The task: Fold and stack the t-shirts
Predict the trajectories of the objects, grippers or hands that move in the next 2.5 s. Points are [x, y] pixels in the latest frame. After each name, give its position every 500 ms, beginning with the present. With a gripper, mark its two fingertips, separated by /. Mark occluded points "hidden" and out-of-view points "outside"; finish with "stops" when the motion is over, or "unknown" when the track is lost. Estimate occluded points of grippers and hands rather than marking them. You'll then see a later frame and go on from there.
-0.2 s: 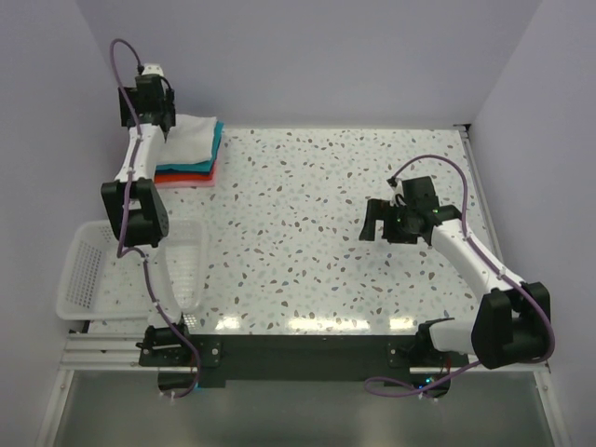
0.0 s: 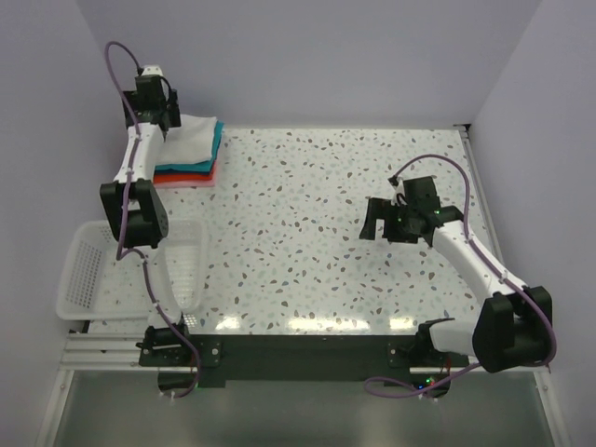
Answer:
robot's left gripper: [136, 121]/[167, 118] [173, 121]/[200, 116] [187, 150]/[212, 144] [168, 132]/[198, 122] [202, 223]/[233, 209] [205, 249]/[235, 237]
robot's right gripper: [361, 236]/[389, 238] [361, 235]/[388, 238] [361, 235]/[388, 238] [368, 228]/[397, 230] [387, 229]/[418, 235] [389, 247]/[419, 256]

